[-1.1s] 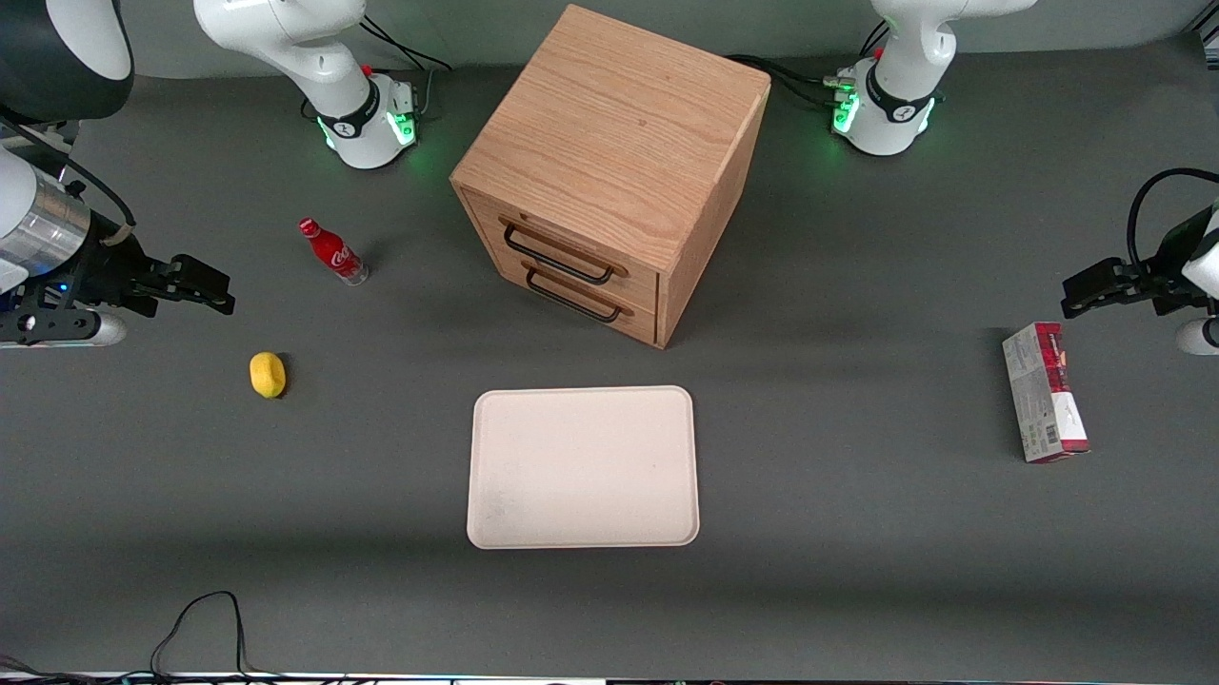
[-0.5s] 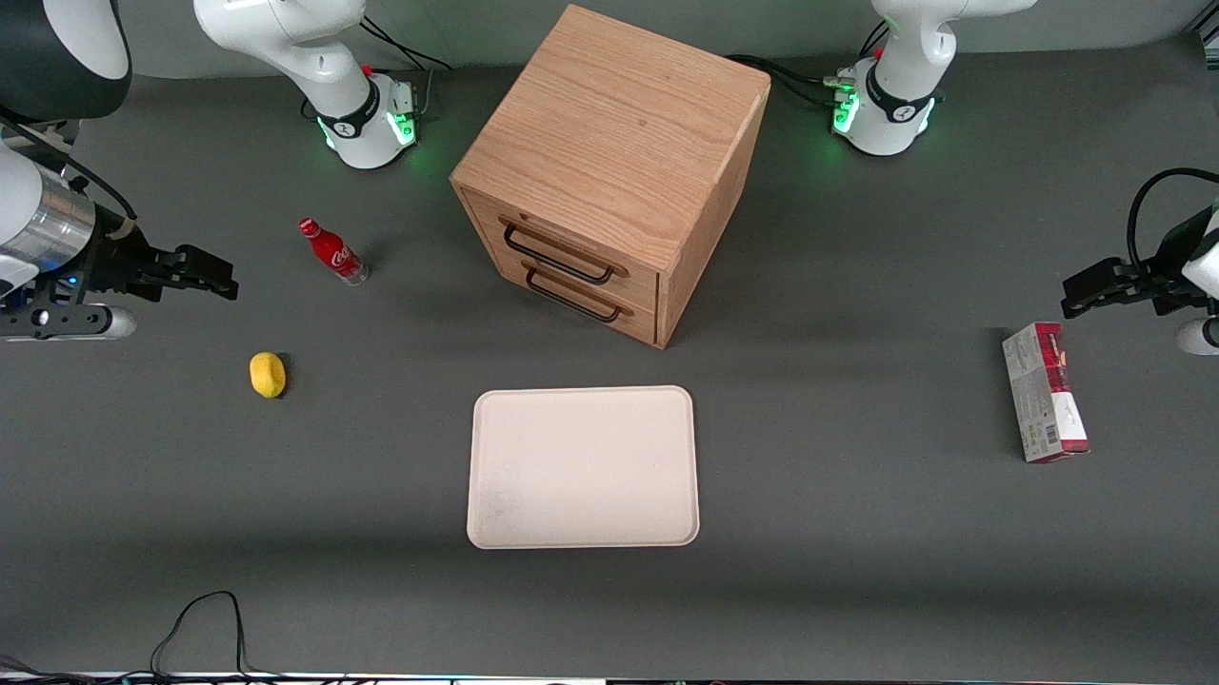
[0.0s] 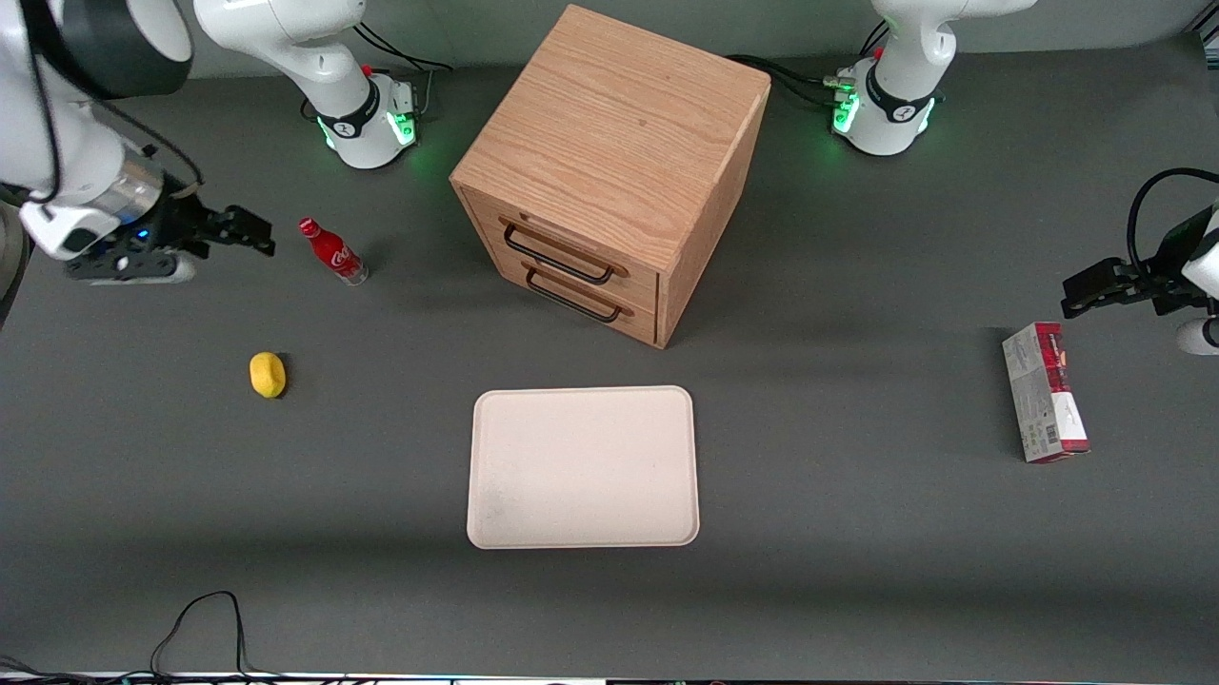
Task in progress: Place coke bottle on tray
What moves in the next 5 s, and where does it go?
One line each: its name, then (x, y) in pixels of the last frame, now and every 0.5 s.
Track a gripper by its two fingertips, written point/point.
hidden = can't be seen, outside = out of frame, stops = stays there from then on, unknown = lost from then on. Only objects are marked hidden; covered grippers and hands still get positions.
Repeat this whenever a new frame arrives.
red coke bottle: (335, 253) (335, 253) (335, 253) (335, 253) (335, 253) (335, 253) (322, 268) (319, 321) (370, 381) (434, 442) (488, 493)
gripper: (208, 255)/(269, 253) (268, 225)/(320, 221) (285, 228)/(335, 224) (282, 235)/(330, 233) (288, 235)/(332, 233) (301, 233)/(326, 232) (293, 246)/(310, 245) (284, 286)/(305, 284) (290, 352)/(315, 347) (394, 438)/(417, 431) (465, 475)/(486, 465)

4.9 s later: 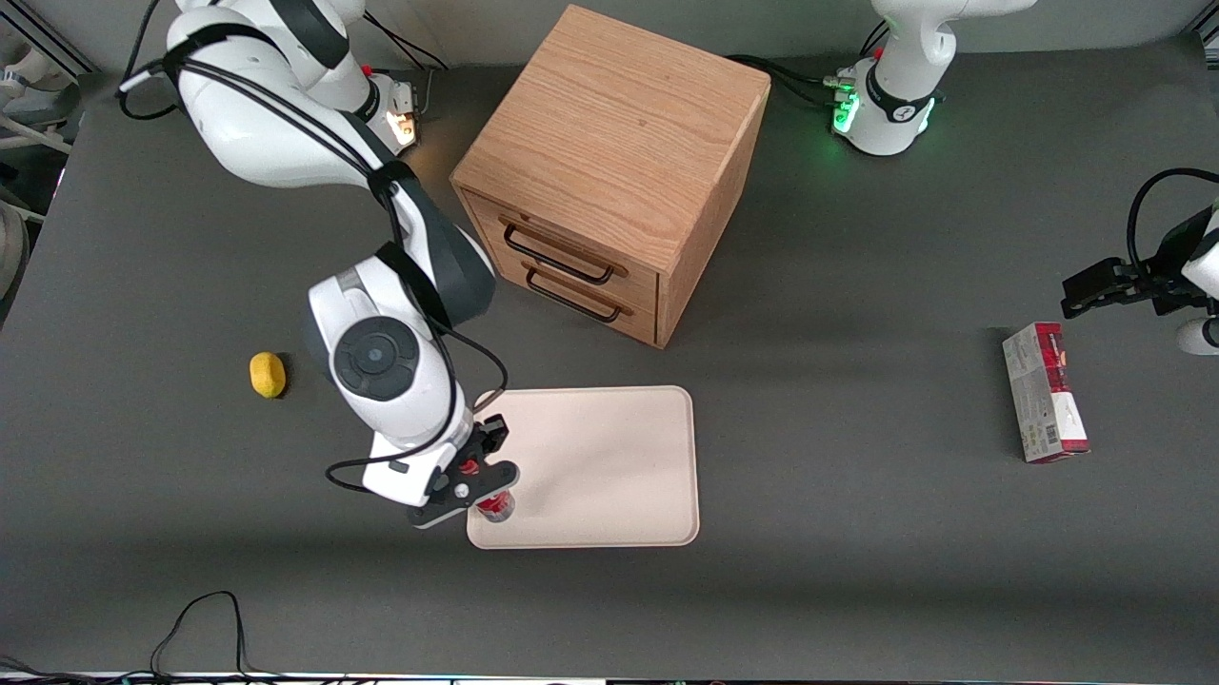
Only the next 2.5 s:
gripper: (460, 471)/(481, 461) (472, 488)/(492, 478) (470, 487)/(492, 477) (452, 495)/(502, 471) (412, 495)/(474, 472) (261, 407)/(326, 400)

